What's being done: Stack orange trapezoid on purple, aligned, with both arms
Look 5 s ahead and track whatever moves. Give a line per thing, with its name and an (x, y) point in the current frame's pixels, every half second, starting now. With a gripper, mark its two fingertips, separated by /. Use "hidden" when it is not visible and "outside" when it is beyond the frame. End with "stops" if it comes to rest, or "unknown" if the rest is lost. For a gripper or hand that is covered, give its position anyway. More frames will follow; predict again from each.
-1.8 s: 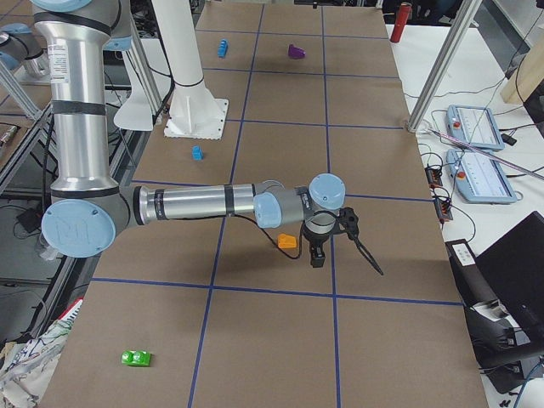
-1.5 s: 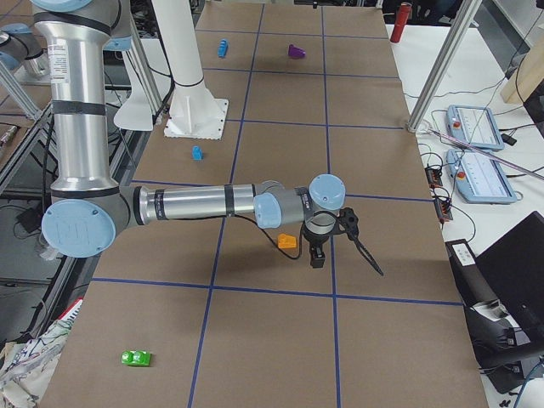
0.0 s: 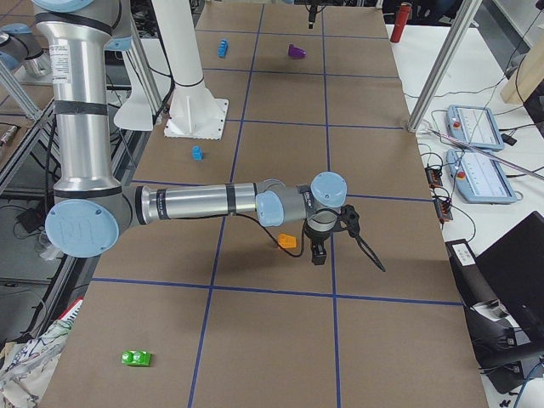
purple trapezoid block: (296, 52) (296, 52) (296, 52) (296, 52) (299, 54) (302, 65) (301, 87) (301, 109) (298, 114) (295, 117) (293, 119)
robot's left gripper: (310, 27)/(307, 32) (302, 46)/(300, 53) (296, 49)/(294, 57) (293, 53)/(291, 60) (292, 57)/(291, 60) (301, 66)/(300, 69) (296, 92)/(296, 95) (296, 113)/(295, 117) (292, 118)/(292, 122) (290, 119)/(289, 124) (288, 120)/(287, 125)

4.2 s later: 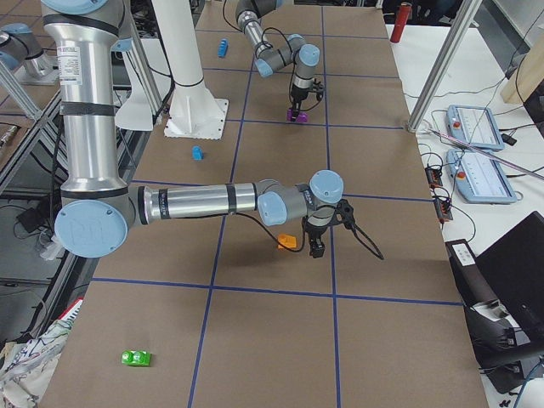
orange trapezoid block: (287, 241) (287, 241) (287, 241) (287, 241) (287, 241) (287, 241) (286, 241) (291, 216) (303, 168) (302, 139) (295, 122)
robot's left gripper: (291, 118)/(291, 123) (289, 120)/(289, 124) (287, 120)/(287, 125) (297, 109)/(297, 120) (304, 104)/(304, 114) (304, 103)/(305, 114) (304, 103)/(305, 114) (306, 101)/(307, 111) (308, 87)/(308, 96) (314, 74)/(312, 83) (313, 71)/(311, 80)
robot's right gripper: (306, 228)/(313, 253) (305, 229)/(312, 254) (305, 230)/(312, 255) (303, 229)/(308, 253) (297, 226)/(298, 249) (290, 229)/(291, 251) (286, 236)/(287, 249) (287, 224)/(288, 232) (308, 168)/(308, 175) (299, 126)/(299, 132) (293, 114)/(292, 119)

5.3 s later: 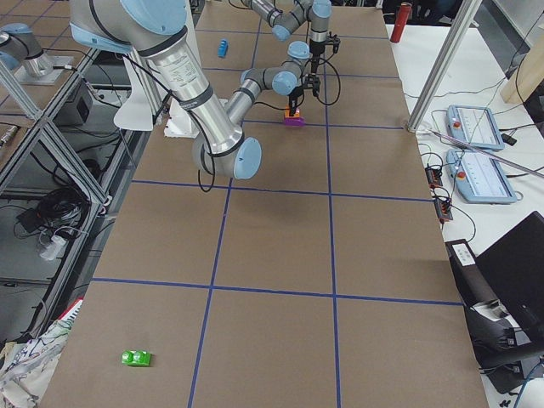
robot's left gripper: (313, 71)/(311, 80) (313, 71)/(311, 80) (313, 71)/(311, 80) (313, 71)/(311, 80) (313, 71)/(311, 80) (313, 70)/(311, 80) (313, 70)/(311, 79) (316, 62)/(313, 72) (321, 39)/(317, 47) (321, 13)/(317, 20) (319, 6)/(315, 12)
robot's right gripper: (291, 111)/(291, 116) (290, 109)/(290, 114) (289, 110)/(289, 115) (289, 111)/(289, 117) (288, 113)/(288, 118) (288, 114)/(287, 119) (289, 105)/(289, 118) (302, 110)/(301, 125) (316, 157)/(318, 175) (315, 214)/(320, 236) (312, 239)/(314, 265)

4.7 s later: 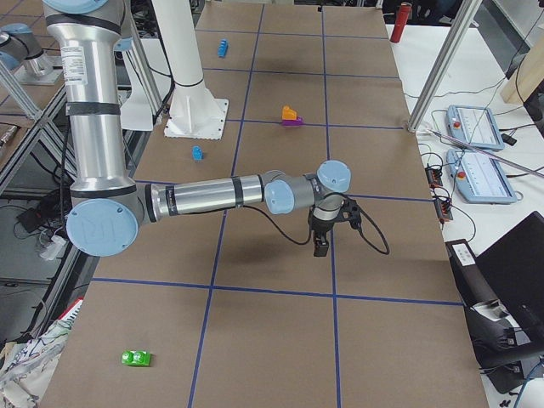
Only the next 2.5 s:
robot's right gripper: (312, 230)/(317, 255) (313, 241)/(314, 268) (312, 245)/(313, 273) stops

